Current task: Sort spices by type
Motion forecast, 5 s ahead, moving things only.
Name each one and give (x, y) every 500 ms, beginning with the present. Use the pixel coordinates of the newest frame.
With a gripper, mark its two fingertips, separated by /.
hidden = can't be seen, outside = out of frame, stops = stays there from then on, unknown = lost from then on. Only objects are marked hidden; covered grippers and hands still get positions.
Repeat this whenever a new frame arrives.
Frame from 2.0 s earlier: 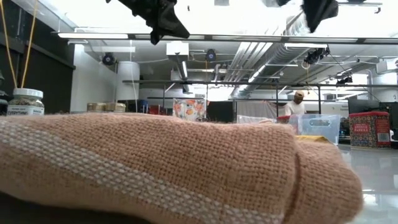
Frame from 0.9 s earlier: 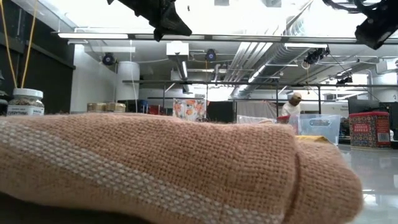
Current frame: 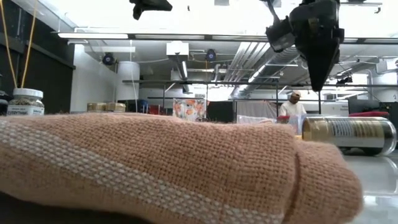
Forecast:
gold-lidded spice jar: (349, 136) (353, 135) (357, 135) (331, 120) (267, 74) (227, 31) (214, 14) (209, 10) (209, 12) (177, 43) (137, 82)
robot's left gripper: (172, 10)/(172, 10) (177, 24)/(177, 24) (176, 25)/(176, 25) (176, 25)/(176, 25) (185, 1)/outside outside (197, 9)/outside (202, 5)/outside (203, 4)/outside (179, 21)/(182, 18) (134, 75)/(141, 76)
robot's right gripper: (316, 93)/(316, 93) (324, 99)/(321, 105) (375, 134)/(351, 133) (356, 156)/(344, 150) (251, 83)/(251, 85) (208, 20)/(213, 28) (201, 10)/(207, 19) (197, 6)/(202, 15) (197, 7)/(201, 15) (209, 19)/(215, 17) (221, 37)/(230, 42)

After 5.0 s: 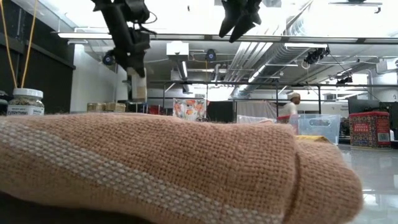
gold-lidded spice jar: (137, 82) (134, 96) (131, 109) (129, 120) stops
white-lidded seasoning jar: (26, 114) (26, 114) (26, 114) (26, 114) (26, 114) (26, 114) (26, 114) (23, 113) (54, 68) (20, 34) hidden
robot's left gripper: (134, 75)/(141, 76) (131, 99)/(139, 99) (129, 110)/(139, 112) (127, 102)/(143, 103) (128, 64)/(137, 50) (42, 93)/(43, 91) (27, 110)/(13, 109) (22, 109)/(15, 109) (100, 57)/(91, 51) outside outside
robot's right gripper: (221, 37)/(230, 42) (218, 33)/(228, 40) (218, 33)/(228, 40) (218, 33)/(228, 40) (219, 34)/(228, 41) (215, 32)/(224, 38) (214, 31)/(224, 38) (214, 31)/(224, 38) (225, 35)/(239, 43) (229, 10)/(242, 24) outside/(246, 7)

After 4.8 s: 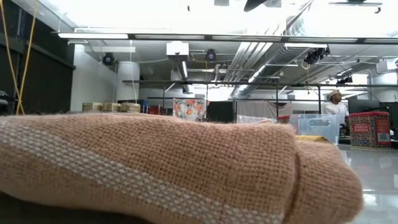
white-lidded seasoning jar: hidden hidden hidden hidden hidden hidden hidden hidden (343, 110) (252, 116) (250, 117)
robot's right gripper: outside/(245, 12) outside/(245, 7) outside/(244, 8) outside/(244, 8) outside/(279, 18) outside outside outside (348, 56)/(348, 56) (226, 72)/(226, 72) (253, 46)/(253, 46)

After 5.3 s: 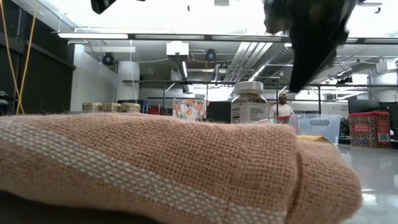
white-lidded seasoning jar: (250, 117) (230, 110) (198, 131) (198, 131) (198, 131) (198, 131) (194, 131) stops
pink woven cloth: (181, 167) (178, 169) (178, 168) (178, 168) (178, 168) (178, 168) (175, 170) stops
robot's left gripper: outside outside (146, 0)/(146, 0) (148, 6)/(148, 6) (145, 97)/(145, 97) (166, 122)/(166, 122) (181, 100)/(181, 100) (168, 53)/(168, 53) (158, 86)/(158, 86) (160, 134)/(160, 134) (164, 135)/(164, 135)
robot's right gripper: (291, 93)/(291, 93) (241, 106)/(241, 106) (217, 98)/(217, 98) (210, 120)/(210, 120) (211, 120)/(211, 120) (211, 121)/(211, 121) (214, 128)/(214, 128) (211, 110)/(211, 110) (214, 113)/(214, 113) (216, 119)/(216, 119) (211, 124)/(211, 124)

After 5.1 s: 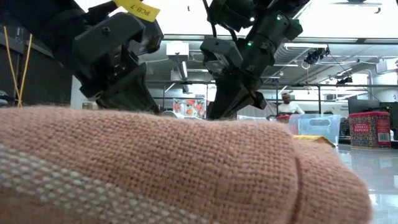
white-lidded seasoning jar: (192, 132) (195, 117) (185, 122) (177, 129) (177, 129) (177, 129) (177, 129) (178, 130) (177, 128) (178, 118) (169, 114)
robot's left gripper: (165, 133)/(165, 133) (188, 86)/(188, 86) (196, 73)/(196, 73) (152, 51)/(152, 51) (161, 103)/(161, 103) (146, 104)/(146, 104) (155, 113)/(155, 113) (157, 120)/(157, 120) (165, 116)/(165, 116) (174, 96)/(174, 96) (176, 84)/(176, 84)
robot's right gripper: (212, 124)/(212, 124) (211, 133)/(211, 133) (211, 134)/(211, 134) (204, 116)/(204, 116) (196, 117)/(196, 117) (193, 116)/(193, 116) (193, 116)/(193, 116) (191, 125)/(191, 125) (187, 127)/(187, 127) (186, 122)/(186, 122) (185, 117)/(185, 117)

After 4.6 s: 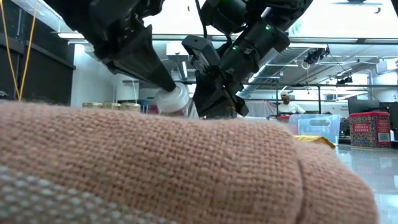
white-lidded seasoning jar: (178, 115) (167, 114) (167, 114) (167, 114) (167, 114) (167, 114) (167, 112) (154, 85) (105, 5) hidden hidden
robot's left gripper: (175, 94)/(175, 94) (177, 85)/(177, 85) (175, 60)/(175, 60) outside (165, 34)/(160, 2) (173, 80)/(179, 61) (167, 116)/(174, 110) (169, 111)/(171, 107) outside outside outside
robot's right gripper: (186, 122)/(186, 122) (185, 118)/(185, 118) (194, 105)/(194, 105) (230, 65)/(230, 65) (265, 57)/(265, 57) (268, 56)/(268, 56) (269, 57)/(269, 57) (270, 58)/(270, 58) (269, 58)/(269, 58) (265, 60)/(265, 60) (263, 62)/(263, 62)

